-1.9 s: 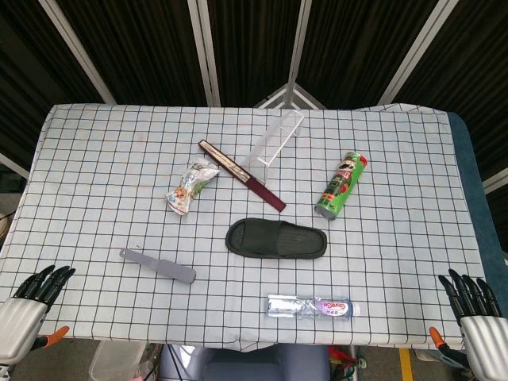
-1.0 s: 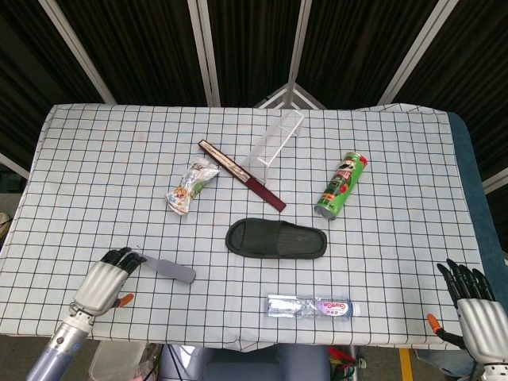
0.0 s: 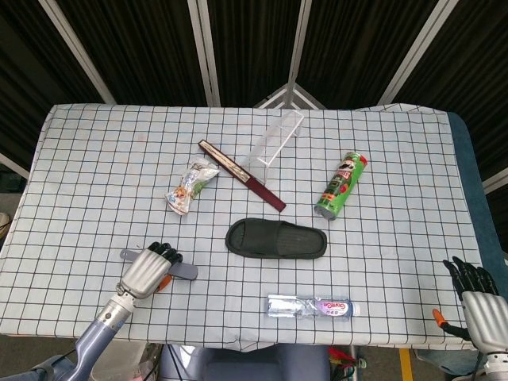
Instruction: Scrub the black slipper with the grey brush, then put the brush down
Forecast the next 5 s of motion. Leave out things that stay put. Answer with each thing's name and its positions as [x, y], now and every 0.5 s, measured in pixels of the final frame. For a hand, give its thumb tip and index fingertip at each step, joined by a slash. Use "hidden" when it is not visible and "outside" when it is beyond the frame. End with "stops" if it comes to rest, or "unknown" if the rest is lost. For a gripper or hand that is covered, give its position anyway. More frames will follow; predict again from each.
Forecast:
grey brush: [160, 264] [163, 263] [163, 264] [163, 264] [160, 263] [161, 248] [172, 222] [189, 204] [204, 202] [219, 208] [221, 209]
left robot hand: [171, 277]/[182, 258] [173, 278]/[183, 260] [175, 279]/[184, 260] [175, 281]/[186, 263] [175, 276]/[184, 258] [178, 259]/[185, 242] [191, 233]/[196, 216] [208, 215]/[212, 198] [223, 212]/[227, 196] [237, 218]/[240, 203] [240, 220]/[243, 205]
right robot hand: [434, 310]/[444, 260] [436, 309]/[446, 260] [437, 309]/[447, 260] [438, 309]/[448, 260] [438, 309]/[448, 261] [421, 309]/[426, 260] [362, 298]/[354, 258] [316, 284]/[298, 255] [306, 282]/[285, 261] [298, 291]/[274, 268] [296, 289]/[273, 267]

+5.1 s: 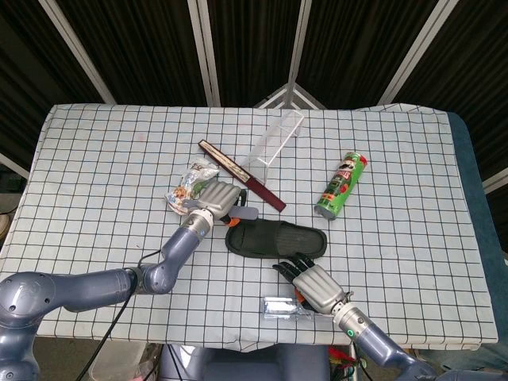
grey brush: [221, 209] [225, 208] [236, 212] [251, 218] [246, 222] [230, 223] [251, 224] [246, 227] [231, 230] [218, 229] [187, 243]
black slipper: [275, 239] [275, 238] [277, 239] [279, 241] [279, 242] [279, 242] [285, 249] [287, 250] [287, 250] [294, 247] [297, 247]
left robot hand: [240, 220]/[243, 205] [244, 219]/[247, 204] [254, 222]/[257, 207] [269, 227]/[272, 212] [265, 231]/[269, 217] [248, 233]/[252, 217] [266, 232]/[269, 217] [263, 237]/[266, 220] [246, 239]/[250, 221] [231, 240]/[235, 223] [201, 251]/[206, 234]
right robot hand: [296, 288]/[273, 267] [290, 285]/[267, 263] [287, 283]/[264, 262] [285, 284]/[262, 262] [283, 284]/[261, 264] [283, 286]/[260, 264] [284, 286]/[262, 264] [285, 286]/[262, 265] [285, 288]/[263, 267] [298, 290]/[277, 265] [325, 290]/[306, 259]

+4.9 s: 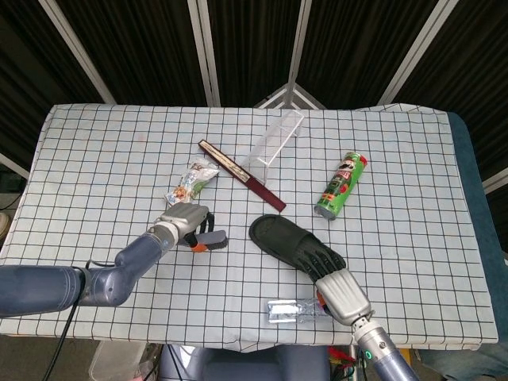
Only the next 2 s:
grey brush: [193, 239] [170, 254] [166, 254] [169, 248] [169, 248]
left robot hand: [206, 247]/[211, 230] [186, 263]/[191, 246] [183, 266]/[193, 243] [177, 275]/[196, 225] [133, 281]/[141, 223]
right robot hand: [319, 291]/[298, 260] [344, 289]/[332, 257] [354, 284]/[339, 249] [367, 286]/[353, 250] [400, 298]/[391, 258]

